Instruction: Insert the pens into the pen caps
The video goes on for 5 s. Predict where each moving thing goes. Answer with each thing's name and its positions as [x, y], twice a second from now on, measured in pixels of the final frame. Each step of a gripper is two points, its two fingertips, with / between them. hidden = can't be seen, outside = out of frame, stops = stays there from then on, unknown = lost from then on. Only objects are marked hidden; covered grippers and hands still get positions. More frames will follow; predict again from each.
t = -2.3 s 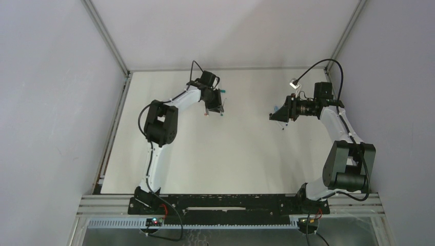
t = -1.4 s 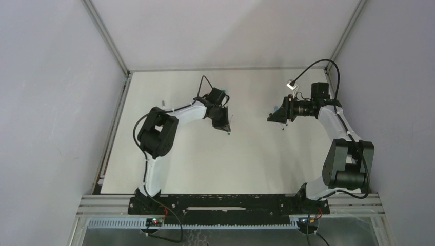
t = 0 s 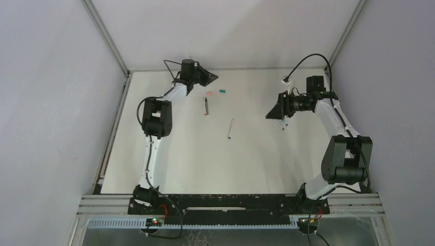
teal pen cap: [222, 91] [222, 91] [223, 92] [225, 96] [228, 102] stops
robot's left gripper: [217, 77]/[217, 77] [217, 83]/[217, 83] [223, 88]/[223, 88] [225, 93]/[225, 93] [227, 105]/[228, 105] [224, 103]/[225, 102] [217, 107]/[220, 106] [179, 103]/[197, 101] [171, 117]/[187, 111] [166, 127]/[180, 120] [169, 131]/[185, 124]
robot's right gripper: [266, 116]/[271, 114] [267, 116]/[272, 114] [269, 115]/[274, 113] [270, 114]/[274, 112] [270, 114]/[274, 111] [269, 116]/[273, 114] [264, 120]/[268, 116] [263, 121]/[267, 117] [246, 106]/[252, 103] [229, 99]/[235, 97] [228, 100]/[233, 99]

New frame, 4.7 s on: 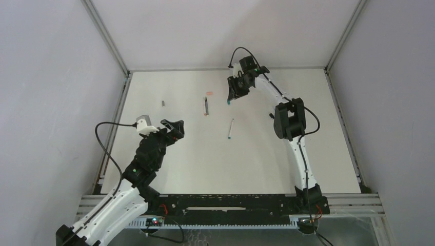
white pen with teal tip: [231, 128] [231, 128] [231, 128] [231, 128] [231, 128] [231, 128] [231, 128] [231, 128] [228, 130] [232, 122] [239, 109]
teal pen cap: [228, 102] [228, 102] [231, 103] [242, 115] [250, 126] stops
robot's left gripper: [167, 128]/[182, 121] [170, 129]/[185, 122] [170, 128]/[186, 121] [175, 125]/[191, 120] [192, 128]/[206, 126] [217, 122]/[225, 121] [229, 127]/[234, 127] [230, 129]/[233, 130] [231, 130]/[231, 130] [232, 122]/[232, 122] [240, 109]/[240, 109]
robot's right gripper: [229, 99]/[234, 98] [228, 100]/[232, 99] [228, 101]/[230, 101] [238, 110]/[239, 109] [249, 129]/[255, 127] [260, 118]/[267, 116] [263, 123]/[267, 119] [263, 122]/[266, 119] [263, 122]/[266, 119] [256, 131]/[259, 127] [245, 123]/[247, 119]

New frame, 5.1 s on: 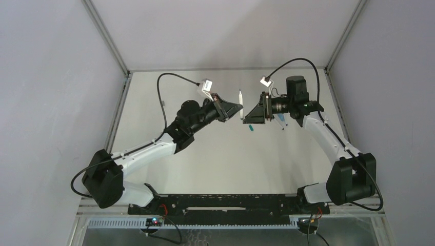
white pen with teal tip: [241, 105] [243, 102] [246, 104] [246, 110] [245, 117] [243, 115] [242, 106] [243, 102] [245, 101] [257, 104] [274, 109]
robot's left gripper: [241, 106]/[241, 106] [245, 104]/[245, 104] [235, 99]/[240, 102] [239, 109]/[240, 116] [245, 112]/[245, 116] [246, 109]/[246, 110] [241, 97]/[241, 97] [240, 94]/[240, 94] [241, 91]/[241, 96] [220, 96]/[226, 103] [230, 113]/[238, 111]
robot's right gripper: [243, 121]/[245, 118] [238, 114]/[238, 114] [241, 117]/[241, 117] [243, 127]/[242, 126] [241, 133]/[241, 133] [242, 133]/[241, 126] [240, 119]/[238, 110] [234, 114]/[233, 110] [236, 113]/[235, 111] [250, 113]/[249, 112] [268, 119]/[269, 118]

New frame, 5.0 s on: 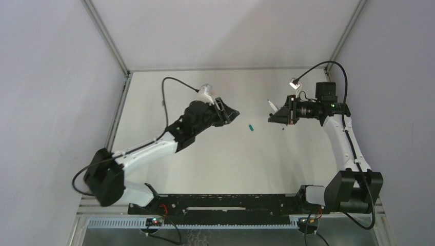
white pen with teal tip: [275, 109] [282, 110] [284, 110] stops
teal pen cap: [251, 128] [251, 128] [251, 128] [250, 128] [242, 133] [216, 151] hidden hidden hidden [211, 147] [211, 147]
robot's left gripper: [231, 114]/[238, 112] [243, 124]/[251, 120] [246, 127]/[254, 123] [247, 129]/[250, 127] [244, 131]/[245, 130] [213, 151]/[215, 152] [211, 137]/[217, 143] [217, 152]/[217, 152] [212, 154]/[212, 154] [207, 146]/[207, 146] [203, 136]/[203, 136]
robot's right gripper: [269, 119]/[270, 119] [275, 121]/[276, 120] [279, 119]/[280, 119] stops

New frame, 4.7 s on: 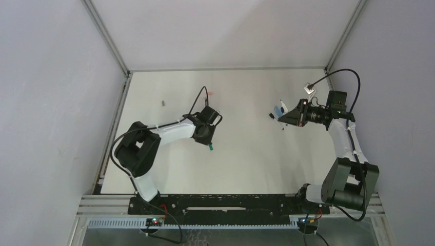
white pen with teal tip: [285, 110] [285, 110] [285, 110] [285, 110] [285, 110] [285, 110] [285, 110] [285, 110] [274, 116] [261, 124] [250, 126]
teal pen cap: [211, 147] [211, 147] [211, 147] [211, 147] [211, 147] [210, 147] [210, 147] [209, 147] [208, 144] [206, 139] [206, 127]
robot's left gripper: [207, 144]/[207, 144] [190, 117]/[201, 117] [190, 130]/[201, 124] [206, 146]/[211, 144] [207, 149]/[212, 147] [207, 147]/[212, 145] [208, 147]/[211, 146] [208, 148]/[211, 148] [209, 147]/[209, 147] [207, 140]/[207, 140] [203, 122]/[203, 122]
robot's right gripper: [279, 119]/[280, 118] [279, 119]/[280, 118] [278, 119]/[279, 119] [278, 119]/[279, 119] [278, 119]/[279, 119] [278, 119]/[279, 119] [278, 119]/[279, 119] [279, 119]/[279, 118] [278, 120]/[278, 119] [258, 128]/[258, 126] [240, 132]/[240, 129]

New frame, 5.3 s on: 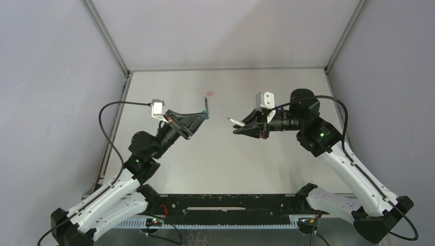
white pen with teal tip: [243, 125] [237, 122] [230, 120] [227, 120] [225, 119] [224, 118] [226, 116] [227, 117] [231, 119] [236, 120] [239, 121]
teal pen cap: [206, 116] [208, 109] [209, 103] [209, 103] [210, 103] [213, 104] [215, 103] [217, 106] [221, 108] [225, 109] [228, 109]
robot's left gripper: [206, 113]/[206, 113] [206, 107]/[206, 107] [208, 101]/[208, 101] [207, 101]/[207, 101] [209, 101]/[209, 101] [211, 103]/[211, 103] [215, 102]/[215, 102] [220, 105]/[219, 108] [222, 104]/[221, 116] [207, 98]/[207, 115] [224, 92]/[220, 107]
robot's right gripper: [233, 131]/[233, 128] [227, 135]/[227, 132] [219, 130]/[219, 128] [216, 129]/[216, 127] [215, 129]/[216, 127] [215, 129]/[215, 127] [215, 126]/[216, 124] [217, 128]/[217, 125] [217, 125]/[217, 123] [224, 126]/[223, 123] [227, 128]/[227, 125]

